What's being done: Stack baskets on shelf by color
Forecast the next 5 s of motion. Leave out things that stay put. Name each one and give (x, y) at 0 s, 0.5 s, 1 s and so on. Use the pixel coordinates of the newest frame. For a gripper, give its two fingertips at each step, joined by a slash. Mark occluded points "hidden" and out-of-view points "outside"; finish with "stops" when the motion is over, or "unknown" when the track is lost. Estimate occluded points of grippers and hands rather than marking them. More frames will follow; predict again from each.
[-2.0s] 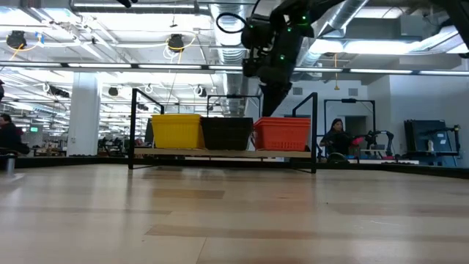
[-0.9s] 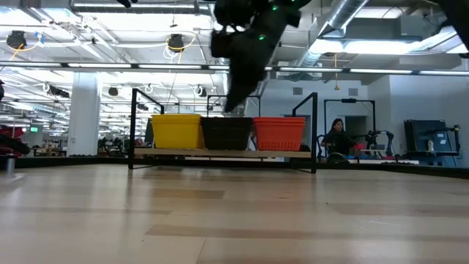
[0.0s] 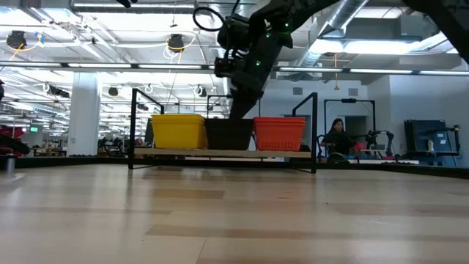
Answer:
robot's left gripper: (130, 8)/(135, 4) (130, 8)/(135, 4) (130, 8)/(135, 4) (130, 8)/(135, 4) (130, 8)/(135, 5) (131, 41)/(136, 39) (162, 100)/(162, 100) (166, 126)/(166, 126) (176, 125)/(176, 125) (174, 92)/(174, 92) outside
robot's right gripper: (230, 125)/(230, 125) (253, 127)/(253, 127) (263, 132)/(263, 132) (237, 109)/(237, 109) (205, 88)/(205, 88) (219, 32)/(219, 32) outside outside outside outside outside

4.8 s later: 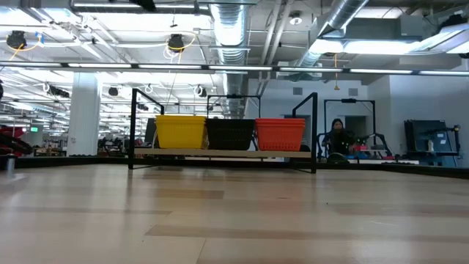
robot's left gripper: (156, 16)/(156, 16) (117, 3)/(117, 3) (112, 38)/(112, 38) (121, 51)/(121, 51) (125, 67)/(125, 67) (119, 87)/(119, 87) (123, 88)/(123, 88) (123, 74)/(123, 74) (126, 81)/(126, 81) (126, 80)/(126, 80) (125, 77)/(125, 77)
robot's right gripper: outside outside (375, 2)/(375, 2) (360, 59)/(360, 59) (358, 54)/(358, 54) (354, 52)/(354, 53) (354, 56)/(354, 60) (357, 65)/(356, 68) (354, 74)/(353, 76) (356, 88)/(355, 89) (366, 60)/(363, 62)

